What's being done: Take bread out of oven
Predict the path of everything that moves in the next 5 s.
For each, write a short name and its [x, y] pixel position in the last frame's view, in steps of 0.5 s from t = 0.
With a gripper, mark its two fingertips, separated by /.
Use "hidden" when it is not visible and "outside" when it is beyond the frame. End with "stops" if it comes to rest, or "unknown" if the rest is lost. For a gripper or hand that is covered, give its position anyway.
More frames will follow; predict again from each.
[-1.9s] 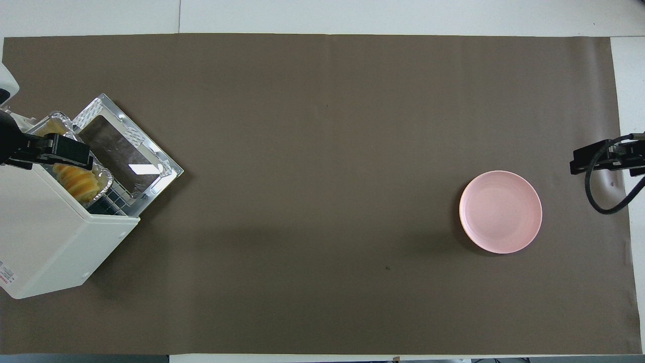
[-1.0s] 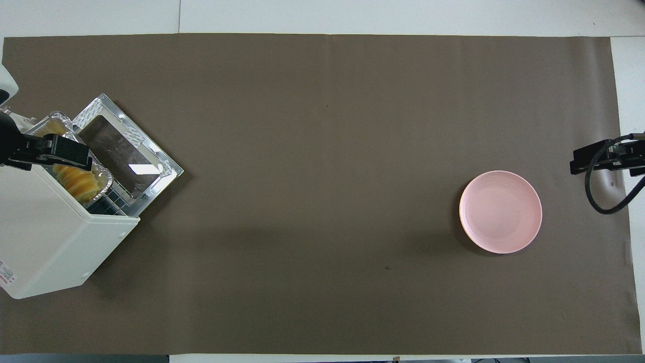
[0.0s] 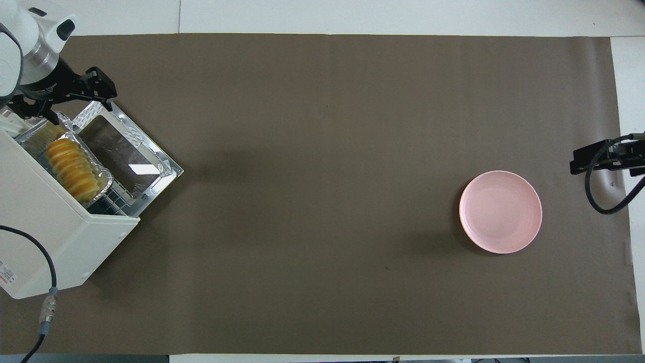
aluminium foil tray: [68, 161] [68, 161] [68, 161] [68, 161] [68, 161] [68, 161] [68, 161] [70, 161] [79, 160] [112, 153] [175, 148]
golden ridged bread roll: [74, 169] [74, 169] [74, 169] [74, 169] [74, 169] [74, 169] [74, 169] [76, 169] [85, 165] [119, 151] [182, 145]
robot's left gripper: [104, 106]/[54, 119] [112, 112]/[67, 126] [119, 133]/[78, 151] [113, 136]/[72, 153] [109, 132]/[69, 151] [109, 131]/[73, 152] [113, 136]/[78, 157] [105, 143]/[85, 155] [95, 149]/[95, 149] [128, 126]/[128, 127] [203, 124]/[202, 124]

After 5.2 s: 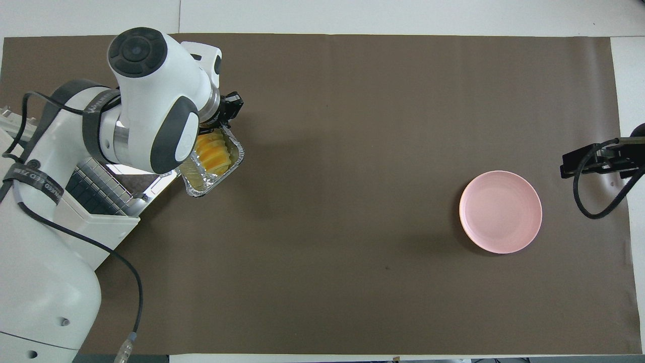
aluminium foil tray: [200, 146] [260, 144] [295, 146] [316, 163] [328, 185] [334, 192] stops
golden ridged bread roll: [207, 144] [265, 147] [299, 150] [320, 166] [333, 188] [339, 195] [341, 196] [335, 196] stops
robot's left gripper: [230, 123]/[229, 123] [299, 131]/[299, 131] [325, 144]/[325, 144] [349, 172]/[348, 172] [353, 182]/[353, 182] [360, 192]/[359, 192] [365, 190]/[355, 189] [375, 179]/[339, 180] [361, 157]/[323, 163] [286, 118]/[244, 126] [177, 112]/[129, 115]
robot's right gripper: [621, 172]/[565, 172] [620, 173]/[565, 173] [620, 173]/[564, 173] [620, 173]/[564, 173] [613, 176]/[559, 176] [608, 178]/[555, 178] [608, 178]/[554, 178] [602, 170]/[550, 170] [589, 162]/[539, 164] [498, 145]/[457, 154] [423, 156]/[386, 167]

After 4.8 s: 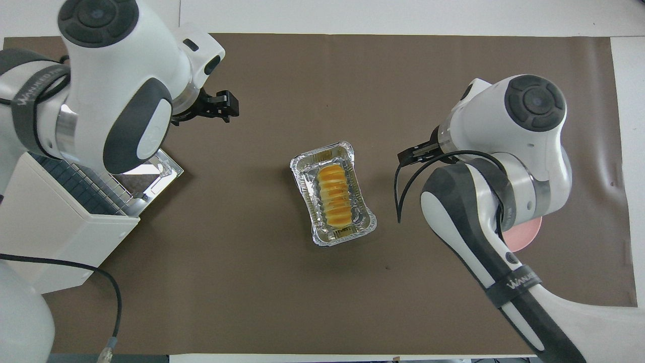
aluminium foil tray: [334, 194] [334, 194] [334, 194] [334, 194] [336, 191] [375, 154] [395, 130] [428, 109] [473, 111] [486, 122] [492, 127]
golden ridged bread roll: [335, 196] [335, 196] [335, 196] [335, 196] [338, 194] [379, 158] [397, 134] [428, 114] [470, 116] [482, 126] [488, 132]
robot's left gripper: [215, 115]/[168, 118] [113, 126]/[61, 130] [110, 157]/[57, 161] [103, 166]/[50, 168] [109, 167]/[56, 166] [106, 167]/[53, 165] [105, 166]/[52, 164] [106, 159]/[54, 157] stops
robot's right gripper: [441, 149]/[404, 160] [396, 169]/[361, 179] [381, 172]/[350, 180] [374, 178]/[352, 183] [360, 182]/[360, 183] [400, 148]/[400, 148] [425, 112]/[424, 112] [490, 99]/[489, 99] [510, 110]/[509, 110] [507, 122]/[507, 122] [514, 125]/[514, 125]

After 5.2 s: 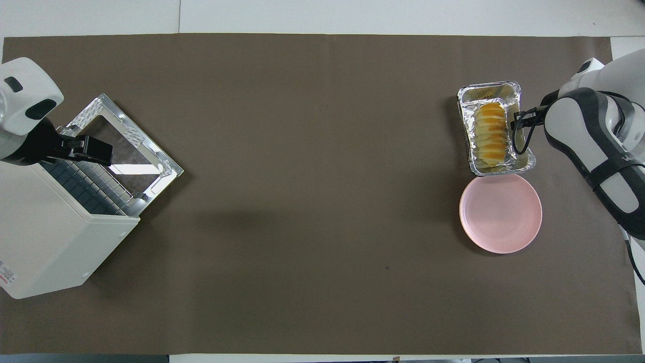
golden ridged bread roll: [491, 134] [490, 134] [491, 134] [491, 134] [490, 134] [498, 132] [515, 162] [516, 211] [505, 227] [505, 222] [503, 218]
robot's right gripper: [515, 127]/[512, 127] [527, 116]/[500, 119] [521, 110]/[488, 114] [505, 121]/[473, 123] [493, 123]/[483, 124] [502, 118]/[496, 119] [522, 144]/[514, 144] [519, 202]/[508, 203] [509, 213]/[498, 214] [511, 210]/[501, 212] [509, 204]/[499, 205]

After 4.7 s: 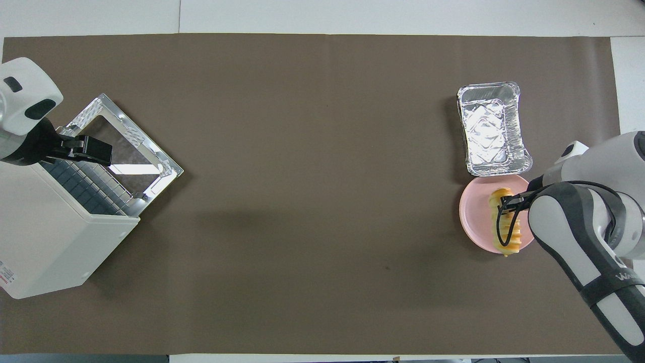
robot's right gripper: [511, 207]/[501, 208] [508, 205]/[498, 206] [516, 204]/[490, 207] [535, 189]/[499, 193] [588, 160]/[543, 165] [643, 168]/[589, 174] [643, 171]/[590, 177] [642, 173]/[588, 179] outside/[594, 173] outside/[599, 167] outside/[600, 169]

